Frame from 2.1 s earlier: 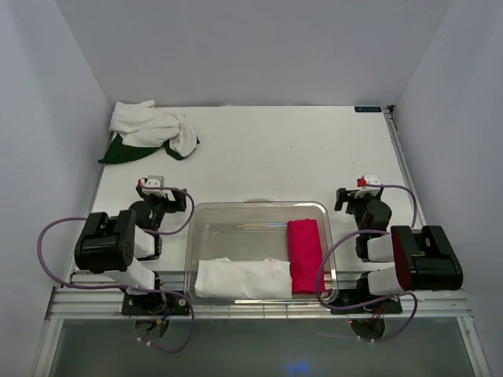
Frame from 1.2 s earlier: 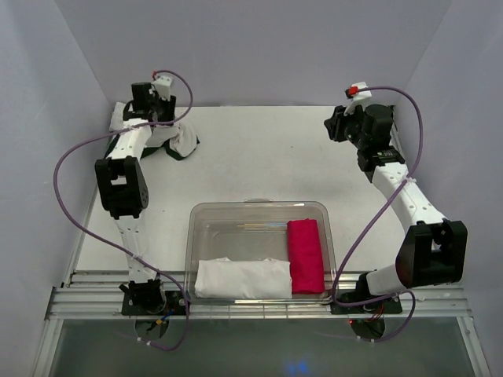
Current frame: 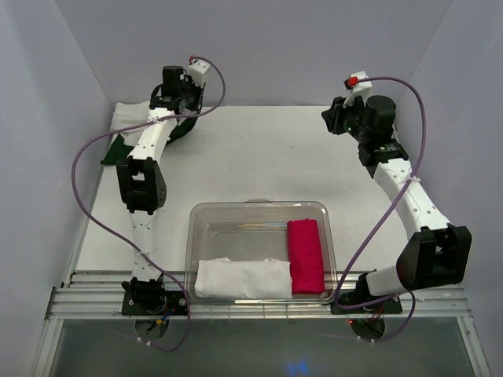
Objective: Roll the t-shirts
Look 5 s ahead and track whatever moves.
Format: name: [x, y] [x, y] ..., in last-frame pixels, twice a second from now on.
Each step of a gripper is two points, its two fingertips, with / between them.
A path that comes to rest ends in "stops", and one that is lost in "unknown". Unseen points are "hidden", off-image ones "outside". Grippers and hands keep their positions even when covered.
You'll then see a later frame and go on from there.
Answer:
white and green printed t-shirt: [149, 128] [260, 117] [305, 141] [266, 159] [268, 159] [268, 159] [266, 152] [215, 128] [193, 141] [199, 154] [201, 152]
robot's left gripper: [203, 100]/[203, 100] [277, 36]/[277, 36] [242, 87]/[242, 87] [198, 141]/[198, 141] [204, 143]/[204, 143] [204, 137]/[204, 137] [197, 111]/[197, 111] [120, 13]/[120, 13] [207, 46]/[210, 47] [183, 119]/[186, 119] [173, 176]/[183, 187]
robot's right gripper: [323, 113]/[328, 111] [330, 94]/[334, 93] [348, 96]/[352, 96] [308, 154]/[320, 152] [267, 151]/[277, 144] [265, 153]/[269, 151] [262, 137]/[262, 137] [204, 92]/[204, 92] [232, 116]/[232, 116] [249, 124]/[249, 124] [256, 111]/[256, 111]

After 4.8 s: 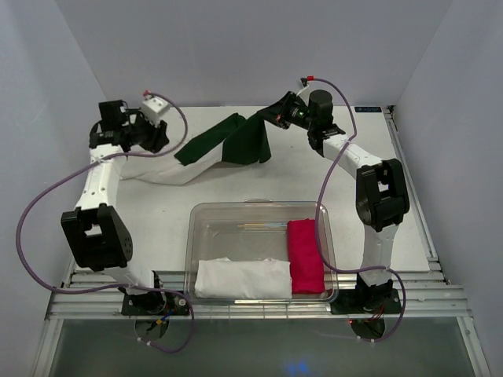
white and green printed t-shirt: [200, 152] [202, 152] [223, 116] [253, 121] [262, 118] [263, 113] [250, 139] [240, 161] [240, 161] [239, 160] [239, 152]
robot's left gripper: [159, 134]/[169, 142] [172, 176]/[178, 183] [164, 101]/[164, 101] [183, 113]/[183, 113] [179, 98]/[179, 98] [175, 74]/[175, 74] [182, 74]/[182, 74] [173, 128]/[191, 134] [165, 147]/[181, 157] [195, 180]/[205, 195] [197, 166]/[197, 166]
robot's right gripper: [257, 113]/[257, 113] [256, 113]/[256, 113] [292, 80]/[292, 80] [321, 45]/[321, 45] [334, 41]/[334, 41] [354, 30]/[354, 30] [335, 39]/[335, 39] [294, 113]/[312, 119] [288, 171]/[303, 173] [289, 186]/[294, 187] [289, 151]/[289, 151]

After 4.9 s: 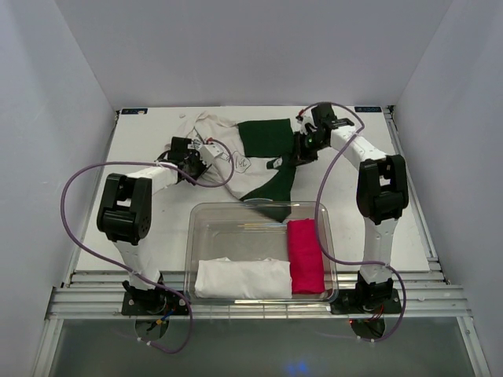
white and green printed t-shirt: [238, 159] [246, 115] [259, 128] [273, 156] [277, 162] stops
robot's left gripper: [200, 174]/[200, 174] [174, 86]/[174, 86] [178, 87]/[178, 87] [192, 143]/[199, 150] [190, 162]/[198, 167] [190, 173]/[198, 175] [196, 176]/[196, 176] [195, 174]/[195, 174] [193, 173]/[193, 173] [192, 172]/[192, 172] [190, 166]/[190, 166]
robot's right gripper: [289, 165]/[289, 165] [306, 84]/[306, 84] [337, 56]/[337, 56] [309, 109]/[309, 109] [309, 113]/[309, 113] [310, 114]/[310, 114] [307, 124]/[323, 129] [308, 163]/[316, 166] [306, 164]/[316, 168] [306, 162]/[311, 164] [310, 154]/[312, 154]

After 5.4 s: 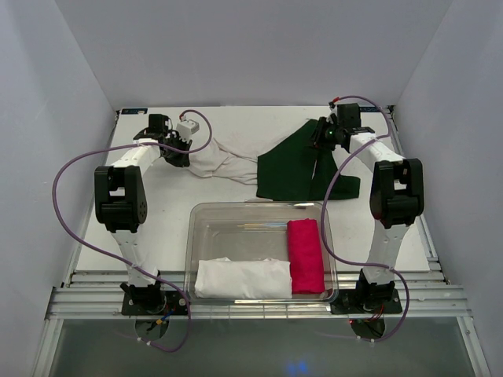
white and green printed t-shirt: [276, 163] [276, 163] [276, 163] [276, 163] [273, 154] [269, 117] [284, 81] [271, 87] [265, 123] [259, 78] [269, 98]
robot's left gripper: [189, 164]/[189, 164] [189, 164]/[189, 164] [189, 164]/[189, 164] [189, 165]/[189, 165] [185, 160]/[185, 160] [156, 76]/[156, 76] [144, 34]/[144, 34] [135, 26]/[135, 26] [159, 76]/[159, 76] [139, 20]/[139, 20] [155, 96]/[155, 96]
robot's right gripper: [306, 145]/[309, 146] [308, 145]/[319, 150] [307, 156]/[316, 160] [306, 151]/[314, 154] [312, 147]/[312, 147] [369, 47]/[369, 47] [393, 22]/[393, 22] [398, 23]/[398, 23] [355, 69]/[355, 69] outside [359, 102]/[359, 102]

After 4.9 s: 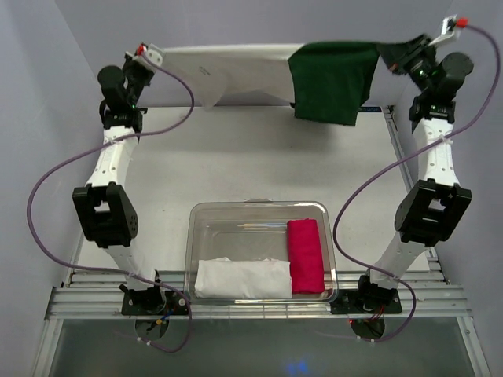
white and green printed t-shirt: [273, 75] [260, 142] [256, 148] [258, 145] [258, 142] [258, 142] [258, 142] [258, 145] [259, 151] [259, 155] [258, 155]
robot's left gripper: [146, 51]/[146, 51] [169, 173]/[169, 173] [170, 175]/[170, 175] [171, 160]/[171, 160] [172, 155]/[172, 155] [158, 136]/[172, 144] [164, 167]/[179, 170] [175, 166]/[177, 166] [173, 176]/[173, 176] [172, 185]/[172, 185] [172, 185]/[172, 185]
robot's right gripper: [379, 44]/[379, 44] [346, 156]/[346, 156] [339, 161]/[339, 161] [334, 144]/[334, 144] [331, 138]/[331, 138] [333, 133]/[344, 141] [335, 156]/[346, 164] [340, 160]/[342, 162] [345, 173]/[345, 173] [346, 179]/[357, 185] [328, 206]/[338, 210]

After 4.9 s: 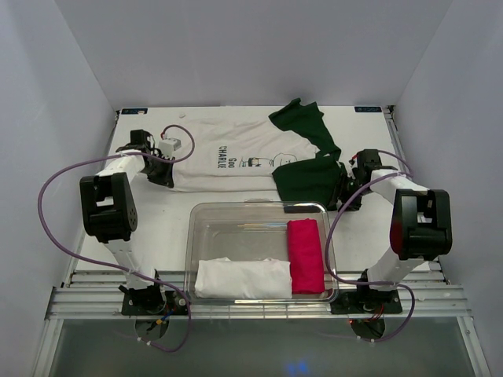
white and green printed t-shirt: [259, 156] [258, 155] [257, 152] [257, 152] [257, 152] [257, 152] [257, 152] [258, 154] [265, 174] stops
robot's left gripper: [172, 185]/[172, 185] [172, 184]/[172, 184] [171, 181]/[171, 181] [171, 182]/[171, 182] [171, 182]/[171, 182] [171, 181]/[171, 181] [170, 182]/[170, 182] [170, 183]/[170, 183] [172, 205]/[172, 205] [162, 192]/[176, 201] [159, 175]/[173, 181]
robot's right gripper: [328, 206]/[339, 210] [329, 202]/[329, 202] [317, 151]/[317, 151] [305, 123]/[305, 123] [303, 119]/[303, 119] [300, 111]/[309, 121] [336, 169]/[352, 178] [338, 180]/[338, 180] [352, 212]/[359, 217] [325, 156]/[337, 159] [297, 178]/[307, 182]

